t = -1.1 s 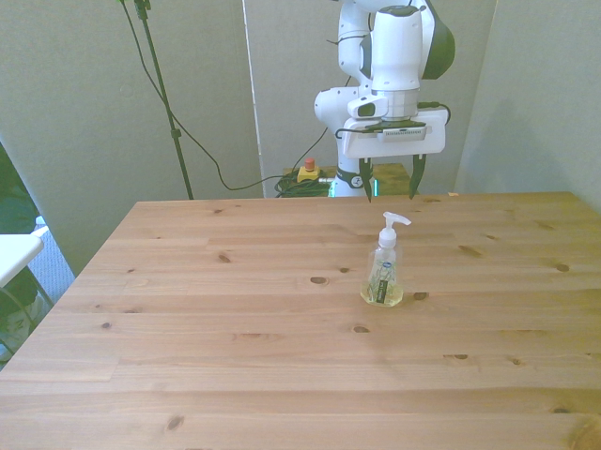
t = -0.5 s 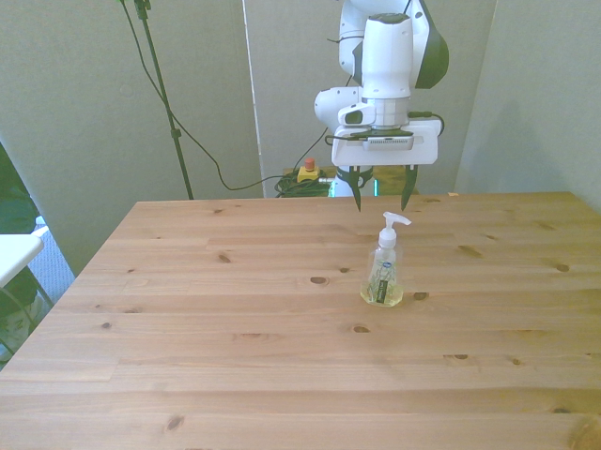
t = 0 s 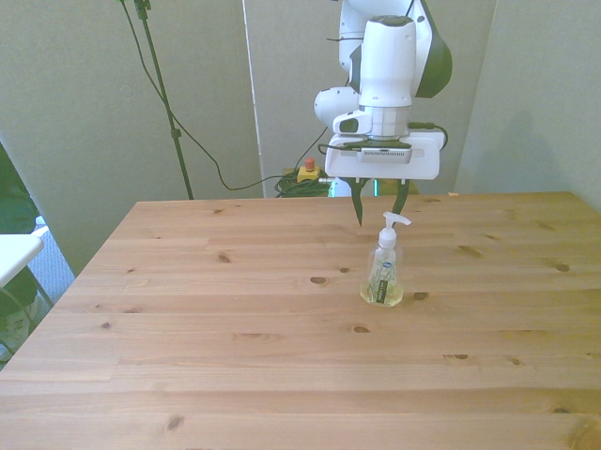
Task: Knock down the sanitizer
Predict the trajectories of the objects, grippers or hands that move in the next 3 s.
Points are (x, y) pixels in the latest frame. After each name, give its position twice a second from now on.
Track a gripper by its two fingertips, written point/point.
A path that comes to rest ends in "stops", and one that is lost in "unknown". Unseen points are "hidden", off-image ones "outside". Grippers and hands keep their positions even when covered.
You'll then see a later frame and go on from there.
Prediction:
clear sanitizer pump bottle: (384, 268) (389, 289) (394, 311) (399, 332) (399, 338) (400, 345) (400, 349)
robot gripper: (361, 226)/(392, 227) (365, 245)/(387, 246) (369, 264)/(382, 264) (374, 283)/(377, 283) (377, 294)/(385, 295) (380, 305)/(392, 306) (382, 312)/(396, 313)

